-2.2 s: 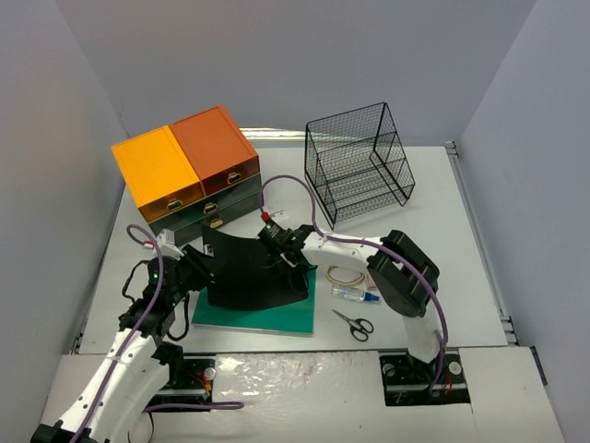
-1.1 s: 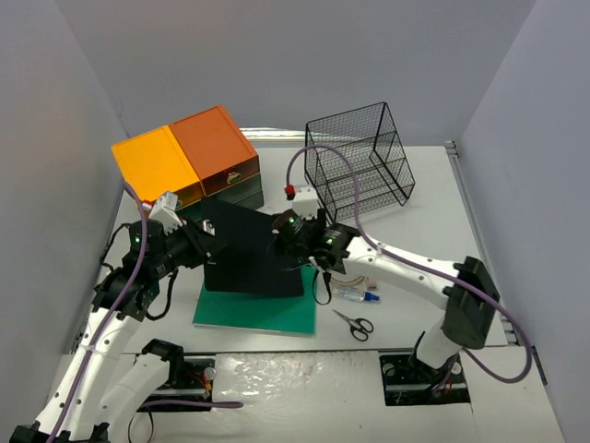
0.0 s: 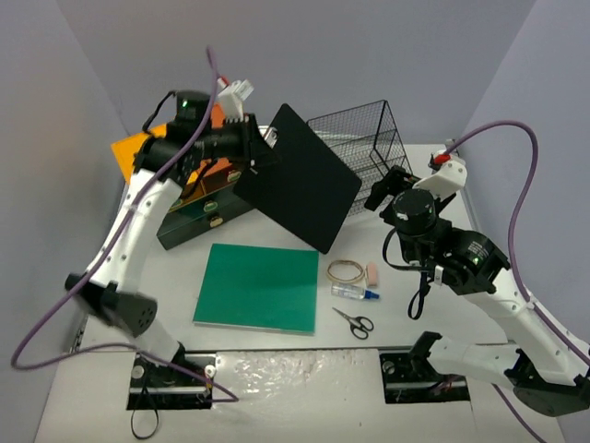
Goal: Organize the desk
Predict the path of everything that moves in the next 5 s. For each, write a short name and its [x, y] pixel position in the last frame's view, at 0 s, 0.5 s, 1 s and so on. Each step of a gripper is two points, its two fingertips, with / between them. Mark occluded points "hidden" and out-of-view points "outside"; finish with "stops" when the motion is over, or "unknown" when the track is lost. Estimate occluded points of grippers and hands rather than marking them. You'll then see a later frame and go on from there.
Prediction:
black clipboard: [298, 177] [324, 168] [337, 182] [324, 203] [310, 224] [302, 238] [301, 246] [294, 254] [296, 256] [304, 256] [308, 259]
robot's left gripper: [280, 161]/[282, 161] [313, 147]/[314, 148] [330, 161]/[331, 161] [307, 196]/[308, 196] [296, 213]/[297, 214] [296, 215]/[297, 216] [297, 221]/[298, 222] [289, 227]/[290, 228] [289, 229]/[290, 229] [295, 228]/[295, 229] [294, 232]/[294, 233]
robot's right gripper: [376, 187]/[404, 199] [392, 209]/[420, 220] [356, 215]/[386, 219] [355, 147]/[393, 149] [349, 169]/[385, 166] [352, 170]/[387, 168] [348, 185]/[381, 181] [337, 196]/[364, 188] [337, 198]/[364, 191] [329, 205]/[352, 195] [322, 216]/[335, 206]

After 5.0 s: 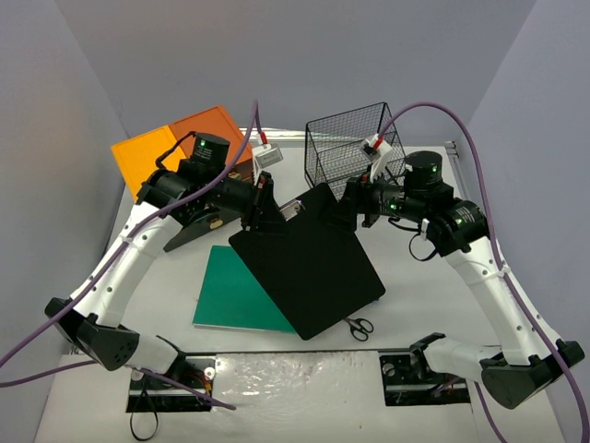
black clipboard: [307, 259] [322, 262] [327, 260] [329, 255] [336, 234] [340, 226] [343, 218] [347, 210] [345, 210] [343, 206] [340, 202]
robot's left gripper: [294, 232]/[294, 233] [301, 230]/[301, 231] [300, 227]/[300, 228] [296, 214]/[294, 224] [280, 188]/[282, 195] [288, 170]/[286, 172] [288, 169]/[282, 166] [291, 175]/[286, 174] [297, 177]/[295, 178] [300, 166]/[300, 166] [309, 153]/[309, 153]
robot's right gripper: [322, 216]/[334, 206] [321, 225]/[327, 217] [324, 223]/[324, 223] [324, 218]/[324, 218] [337, 194]/[337, 194] [342, 184]/[342, 184] [349, 178]/[349, 178] [351, 170]/[351, 170] [351, 170]/[351, 170] [352, 168]/[352, 168] [353, 163]/[368, 160]

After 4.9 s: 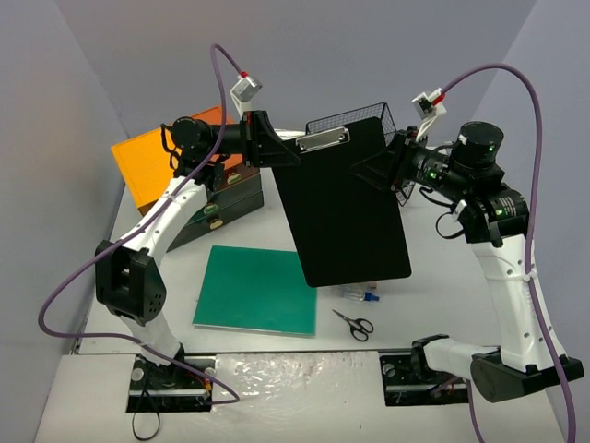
black clipboard: [342, 204] [334, 196] [340, 178] [356, 146] [358, 138] [357, 126] [362, 118] [376, 126] [372, 118] [367, 111] [365, 104]
robot's left gripper: [303, 160]/[303, 160] [316, 146]/[316, 146] [329, 119]/[329, 119] [346, 95]/[346, 95] [347, 89]/[347, 89] [343, 79]/[343, 79] [342, 78]/[342, 78] [358, 90]/[358, 90] [351, 85]/[351, 85] [346, 81]/[346, 81] [344, 73]/[344, 73]
robot's right gripper: [353, 165]/[357, 163] [363, 157]/[392, 155] [386, 154]/[419, 163] [395, 180]/[426, 190] [394, 189]/[425, 201] [383, 174]/[413, 185] [376, 180]/[405, 189] [374, 182]/[403, 191] [371, 182]/[399, 191] stops

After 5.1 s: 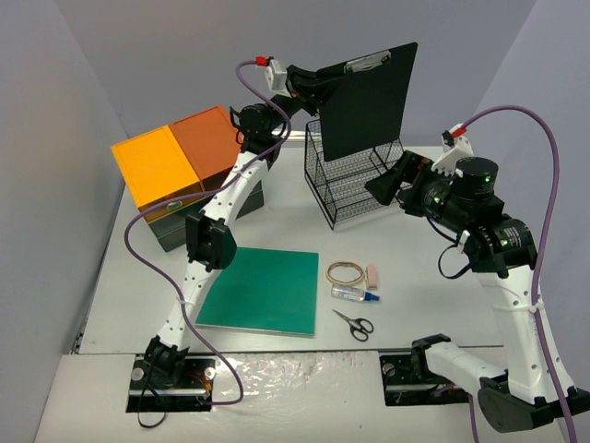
black clipboard: [365, 103] [363, 115] [360, 126] [362, 139] [362, 146] stops
robot's left gripper: [344, 72]/[344, 72] [344, 80]/[344, 80] [341, 98]/[341, 98] [341, 96]/[342, 97] [346, 122]/[355, 129] [327, 127]/[346, 135] [274, 253]/[299, 258] [211, 295]/[238, 287] [194, 314]/[218, 298] [188, 306]/[209, 288] [194, 302]/[216, 287]
robot's right gripper: [369, 183]/[397, 191] [366, 183]/[395, 191] [362, 186]/[391, 194] [362, 185]/[390, 193] [363, 187]/[391, 194] [365, 186]/[394, 193] [351, 220]/[378, 231] [300, 285]/[327, 290] [294, 299]/[320, 308] [296, 302]/[321, 311] [289, 304]/[313, 314]

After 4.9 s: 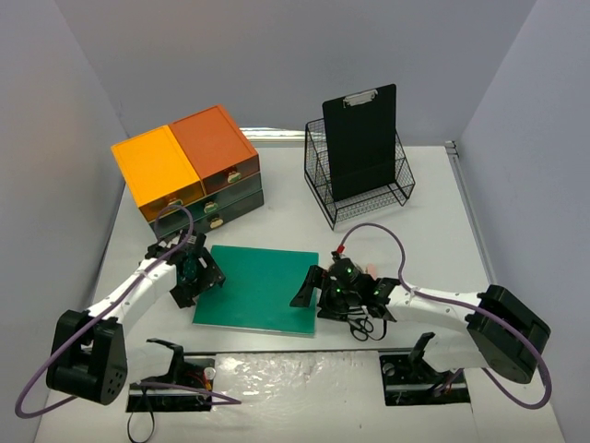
green folder: [259, 289] [252, 291] [257, 289] [255, 288] [255, 288] [256, 288] [256, 288] [258, 285] [263, 280] [268, 275] [264, 273]
robot's left gripper: [195, 300]/[217, 285] [191, 308]/[213, 295] [204, 297]/[204, 297] [211, 298]/[211, 298] [183, 302]/[202, 290] [192, 299]/[210, 288] [198, 298]/[215, 288] [198, 297]/[207, 293] [210, 276]/[213, 274] [215, 262]/[215, 262] [223, 265]/[223, 265]

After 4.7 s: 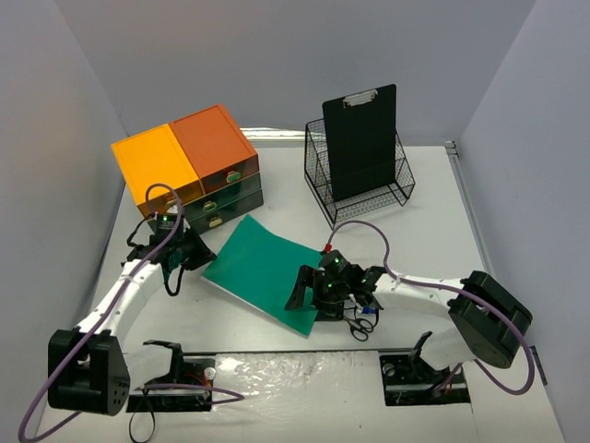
robot's left gripper: [216, 257]/[216, 257] [235, 281]/[235, 281] [221, 284]/[221, 284] [198, 275]/[198, 275] [178, 270]/[178, 270] [189, 273]/[189, 273] [193, 272]/[193, 272] [194, 271]/[194, 271] [201, 272]/[201, 272] [210, 274]/[210, 274] [205, 267]/[213, 262]
robot's right gripper: [286, 309]/[311, 318] [276, 302]/[301, 310] [277, 301]/[302, 309] [282, 303]/[307, 312] [283, 305]/[307, 315] [279, 305]/[302, 315] [274, 303]/[296, 315] [273, 308]/[292, 322] [284, 302]/[294, 312] [291, 309]/[292, 311] [286, 301]/[286, 301]

